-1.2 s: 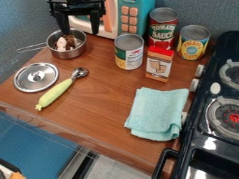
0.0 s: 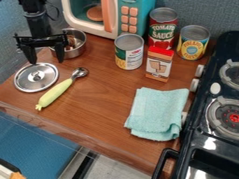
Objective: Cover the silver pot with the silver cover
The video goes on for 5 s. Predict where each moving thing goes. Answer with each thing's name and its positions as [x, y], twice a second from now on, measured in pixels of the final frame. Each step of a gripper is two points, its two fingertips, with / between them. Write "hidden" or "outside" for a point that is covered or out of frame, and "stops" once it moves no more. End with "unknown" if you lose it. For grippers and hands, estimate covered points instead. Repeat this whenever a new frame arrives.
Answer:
silver lid: [36, 77] [36, 77] [36, 77] [36, 77] [36, 78] [35, 78] [33, 78] [34, 71] [41, 60] [47, 49] [55, 44]
black robot gripper: [33, 64]/[61, 63] [28, 67]/[56, 66] [26, 69]/[54, 67] [24, 72]/[50, 70] [22, 75]/[46, 73] [20, 78]/[43, 76] [23, 80]/[38, 78] [31, 74]/[39, 72] [37, 63]/[46, 61] [44, 52]/[52, 50] [52, 47]/[60, 45]

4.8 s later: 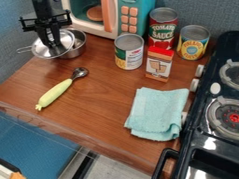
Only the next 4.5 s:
silver lid: [53, 44] [59, 43] [67, 39] [73, 35] [75, 35] [73, 36] [69, 38] stops
black robot gripper: [50, 47]/[58, 45] [56, 46]/[63, 44] [63, 41]/[71, 39] [70, 37]/[78, 36] [71, 37]/[79, 35] [69, 37]/[77, 35] [66, 41]/[74, 39] [59, 41]/[75, 39] [59, 34]/[82, 31] [64, 24]/[91, 20]

